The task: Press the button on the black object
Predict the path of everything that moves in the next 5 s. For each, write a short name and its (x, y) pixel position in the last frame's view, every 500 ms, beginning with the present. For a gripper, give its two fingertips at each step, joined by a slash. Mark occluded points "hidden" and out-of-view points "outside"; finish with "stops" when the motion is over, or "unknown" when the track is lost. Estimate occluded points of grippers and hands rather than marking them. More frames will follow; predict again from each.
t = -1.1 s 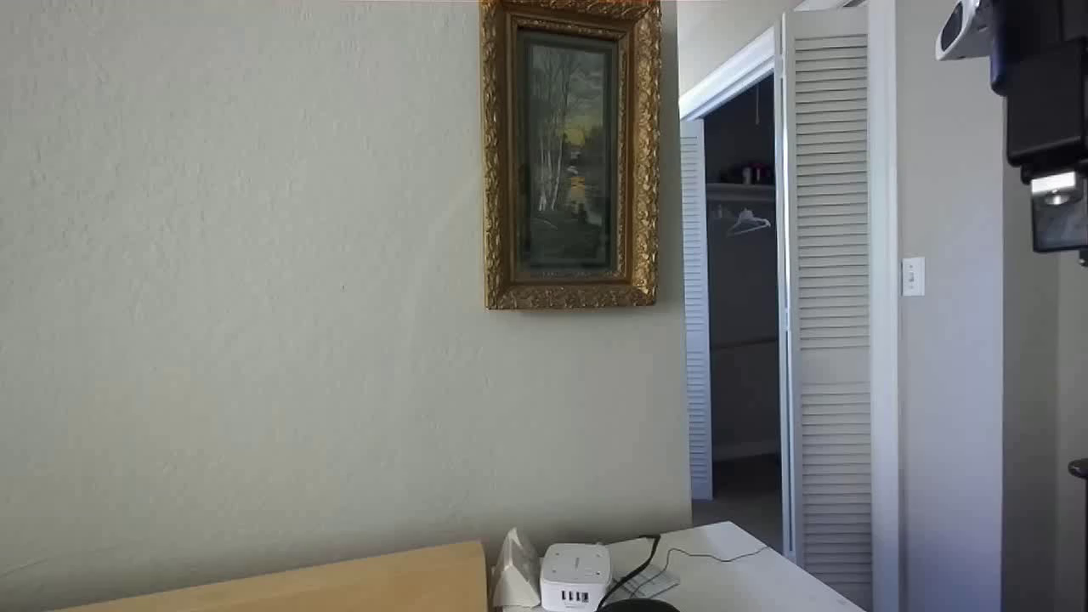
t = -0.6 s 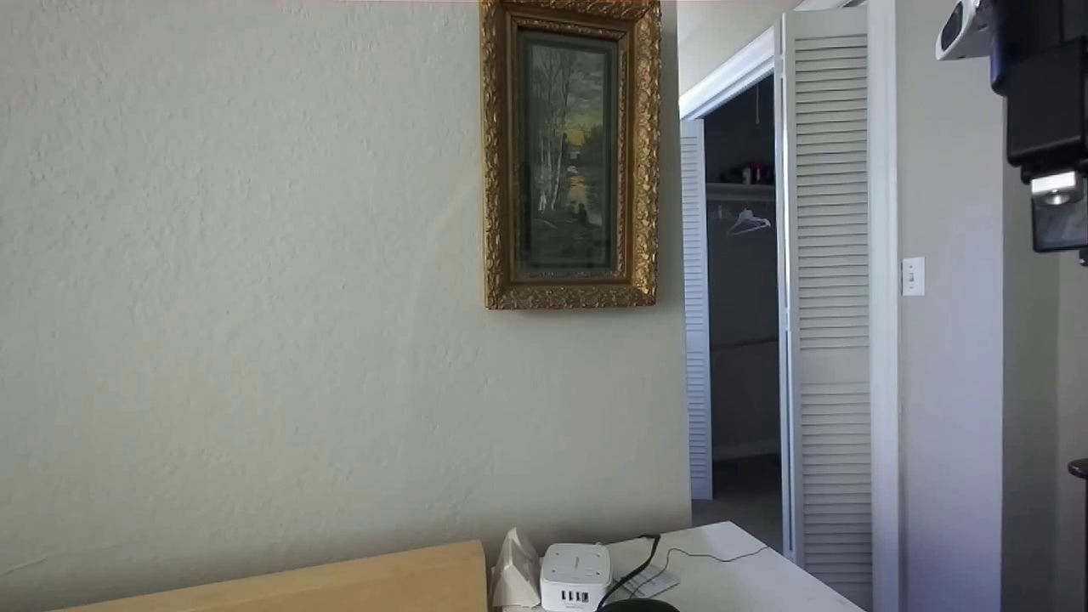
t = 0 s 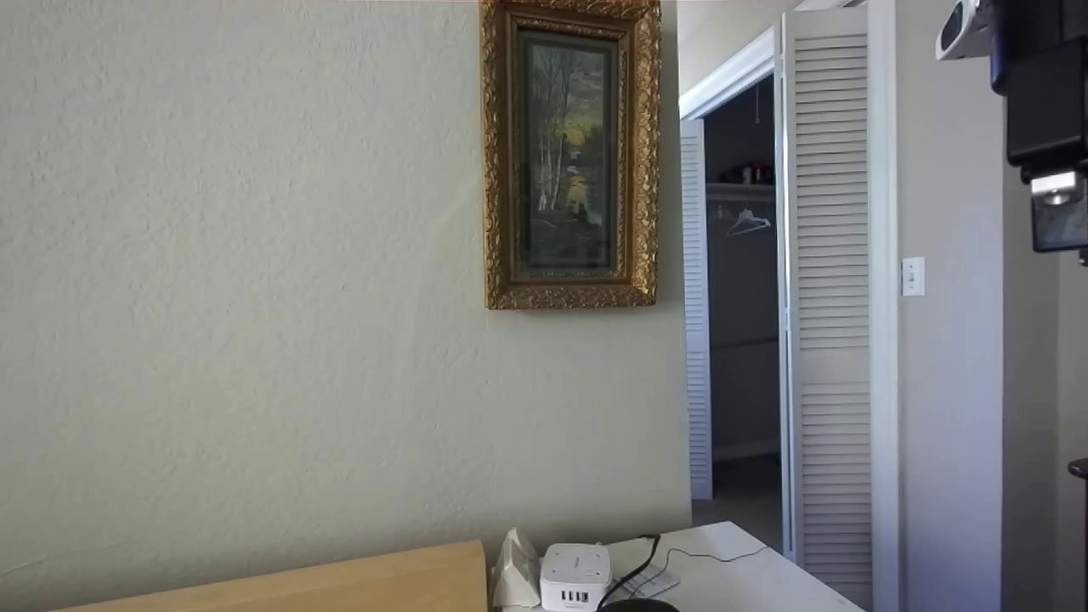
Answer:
gripper: outside/(1065, 250) outside/(1065, 250) outside/(1065, 250) outside/(1065, 250) outside/(1065, 250) (974, 316)/(924, 310) (856, 399)/(803, 405) (793, 450)/(732, 457) (778, 495)/(711, 501) (778, 499)/(711, 505) (773, 566)/(708, 579)

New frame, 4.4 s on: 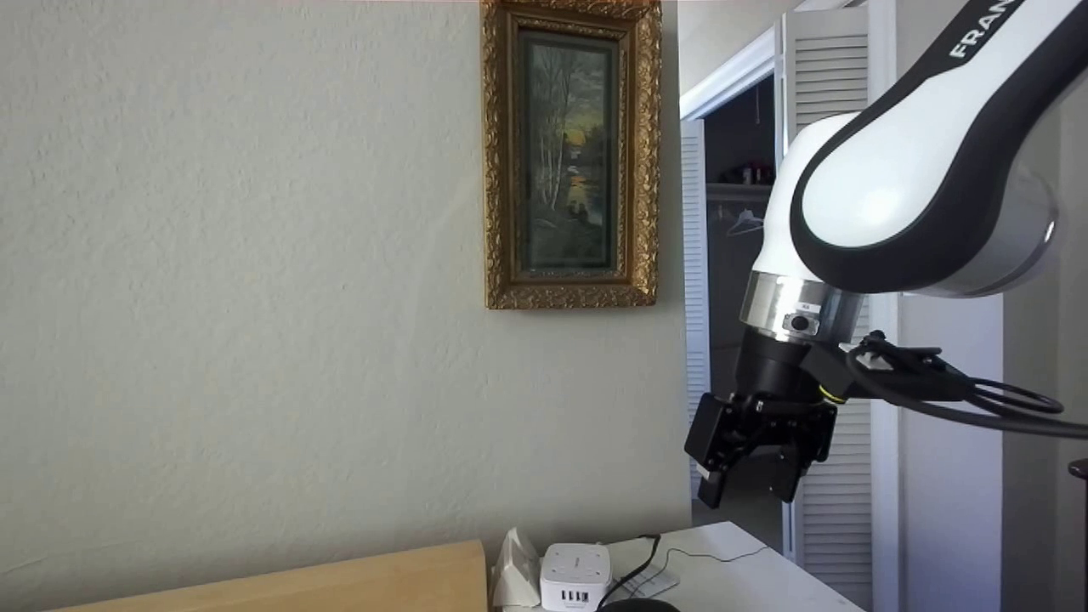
gripper: (777, 497)/(710, 503) (782, 550)/(713, 563) (706, 598)/(669, 605) (648, 609)/(647, 609) outside outside outside outside (626, 536)/(626, 537) (676, 478)/(672, 479) (798, 461)/(746, 472)

